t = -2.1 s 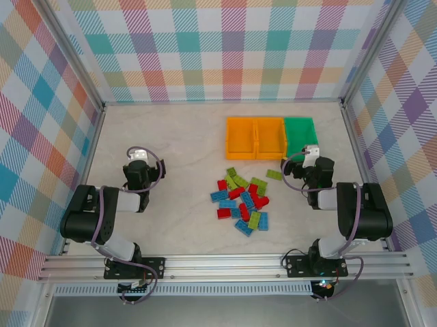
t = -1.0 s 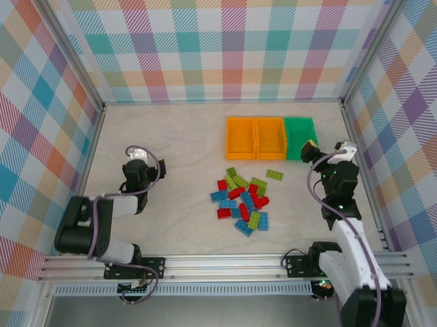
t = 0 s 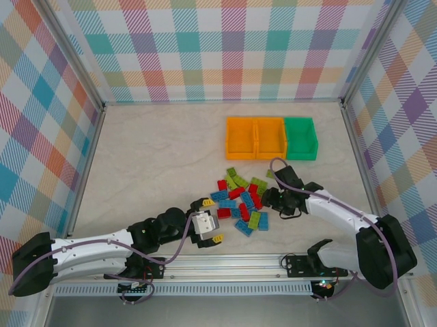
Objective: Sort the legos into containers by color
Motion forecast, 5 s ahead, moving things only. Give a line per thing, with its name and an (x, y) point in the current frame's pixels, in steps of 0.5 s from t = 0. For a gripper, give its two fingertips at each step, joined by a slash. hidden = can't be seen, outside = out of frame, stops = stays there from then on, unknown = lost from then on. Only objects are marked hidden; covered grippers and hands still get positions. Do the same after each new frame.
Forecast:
small red brick: (264, 201) hidden hidden hidden hidden hidden (237, 138) stops
robot's left gripper: (215, 206)/(222, 233) (215, 204)/(224, 230) (216, 204)/(224, 230) (214, 201)/(223, 228) (210, 196)/(222, 222) (183, 181)/(207, 196) (186, 184)/(208, 200) (203, 194)/(219, 216) (210, 200)/(222, 224) stops
robot's right gripper: (264, 201)/(276, 207) (258, 194)/(270, 205) (257, 190)/(267, 199) (260, 195)/(263, 199) (260, 169)/(264, 171) (233, 130)/(237, 131) (235, 134)/(245, 135) (261, 173)/(275, 175) (260, 187)/(275, 191) (268, 189)/(276, 192) (267, 141)/(275, 143)

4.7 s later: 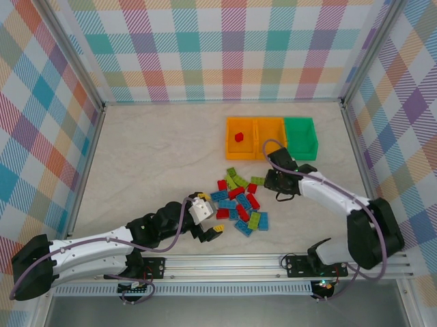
long blue brick: (263, 221) (263, 221) (263, 221) (263, 221) hidden hidden hidden hidden (298, 146) stops
robot's left gripper: (210, 199)/(222, 223) (207, 197)/(221, 220) (206, 195)/(220, 218) (215, 205)/(223, 232) (220, 211)/(226, 238) (219, 209)/(226, 236) (218, 205)/(225, 232) (214, 200)/(224, 226) (207, 195)/(222, 217) (187, 179)/(210, 180) (208, 186)/(225, 184)
robot's right gripper: (270, 182)/(278, 185) (268, 133)/(275, 135) (267, 133)/(280, 137) (263, 217)/(276, 218) (259, 232)/(272, 232) (260, 228)/(269, 228) (274, 209)/(282, 210) (291, 144)/(297, 146) (293, 139)/(305, 143) (258, 169)/(270, 171) (246, 208)/(264, 208)

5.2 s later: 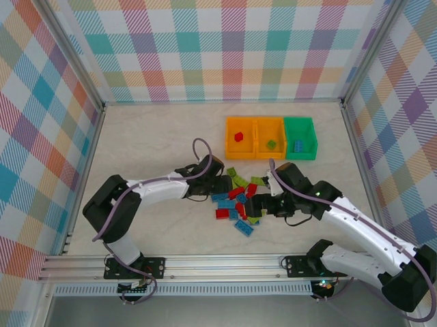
robot's left gripper: (211, 187)/(227, 185) (210, 187)/(222, 186) (210, 183)/(216, 183) (239, 136)/(245, 136) (233, 132)/(248, 133) (232, 159)/(247, 173) (218, 203)/(223, 234) (211, 207)/(212, 239) (208, 207)/(210, 239) stops
robot's right gripper: (247, 211)/(267, 211) (248, 210)/(270, 210) (247, 207)/(269, 207) (253, 191)/(274, 192) (257, 195)/(278, 196) (256, 202)/(279, 207) (249, 212)/(265, 219) (254, 209)/(262, 214) (258, 207)/(262, 209) (261, 187)/(269, 192) (248, 216)/(266, 216)

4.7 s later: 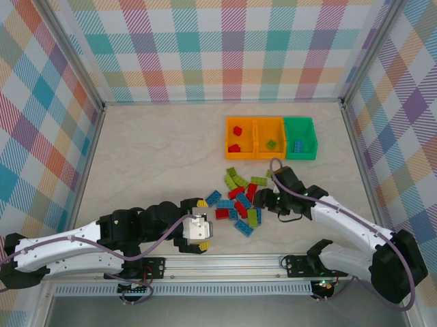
long green brick: (252, 218) (253, 219) (254, 220) (253, 220) (252, 219) (252, 219) hidden hidden (267, 137) stops
long blue brick: (257, 215) hidden hidden hidden hidden (262, 215) hidden (266, 213) stops
robot's left gripper: (207, 208)/(209, 239) (208, 210)/(209, 242) (209, 216)/(206, 248) (209, 216)/(206, 247) (209, 216)/(206, 248) (209, 216)/(206, 248) (209, 216)/(206, 248) (204, 198)/(211, 228) (200, 189)/(211, 218) (205, 201)/(209, 232) (209, 210)/(209, 241)
robot's right gripper: (255, 201)/(268, 205) (247, 217)/(263, 215) (249, 217)/(260, 216) (252, 212)/(258, 211) (247, 214)/(253, 213) (248, 218)/(255, 217) (253, 217)/(255, 217) (274, 141)/(276, 141) (267, 130)/(275, 131) (262, 193)/(277, 193) (259, 215)/(280, 214)

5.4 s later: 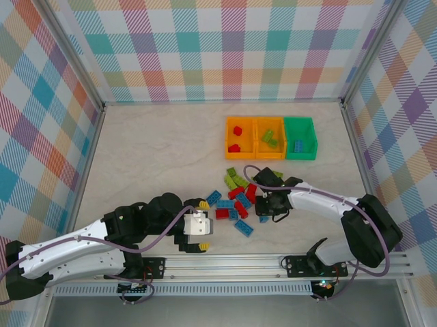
long blue brick: (264, 214) hidden hidden hidden (302, 134) stops
red brick: (223, 213) (223, 213) (223, 213) (223, 213) (223, 213) (223, 213) hidden hidden hidden (212, 223) (212, 223)
long blue brick: (213, 198) (213, 198) (213, 198) (213, 198) (213, 198) hidden hidden hidden hidden (203, 189) hidden
robot's left gripper: (209, 210)/(209, 241) (205, 198)/(211, 228) (184, 173)/(205, 194) (178, 171)/(201, 188) (194, 183)/(217, 185) (210, 213)/(227, 212) (208, 215)/(220, 215) (205, 215)/(213, 215) (228, 165)/(230, 165) (223, 170)/(234, 170) (203, 211)/(222, 216)
robot's right gripper: (260, 211)/(265, 211) (274, 184)/(279, 185) (300, 135)/(305, 137) (292, 133)/(305, 139) (243, 202)/(259, 202) (248, 212)/(265, 212) (247, 212)/(265, 213) (247, 213)/(266, 214) (251, 196)/(271, 198) (256, 199)/(277, 202) (252, 205)/(273, 207)

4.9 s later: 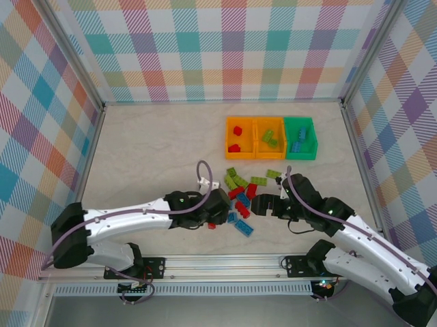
red brick: (212, 223) hidden hidden hidden hidden (242, 138) (242, 138) (242, 138) (242, 138) hidden (244, 135)
long red brick: (253, 198) (253, 198) (253, 198) (253, 198) (253, 198) (253, 198) hidden hidden hidden (243, 143) (242, 140)
robot's left gripper: (203, 206)/(222, 209) (209, 221)/(215, 223) (223, 188)/(228, 189) (238, 130)/(246, 131) (232, 134)/(243, 134) (210, 165)/(226, 178) (197, 191)/(211, 217) (196, 200)/(206, 228) (190, 191)/(204, 217) (184, 187)/(202, 210) (176, 179)/(202, 188)
robot's right gripper: (253, 205)/(274, 207) (254, 205)/(274, 208) (254, 206)/(275, 208) (257, 199)/(278, 202) (260, 200)/(282, 203) (253, 202)/(269, 201) (251, 195)/(258, 195) (253, 197)/(258, 197) (244, 146)/(249, 146) (238, 135)/(249, 135) (243, 161)/(261, 159)

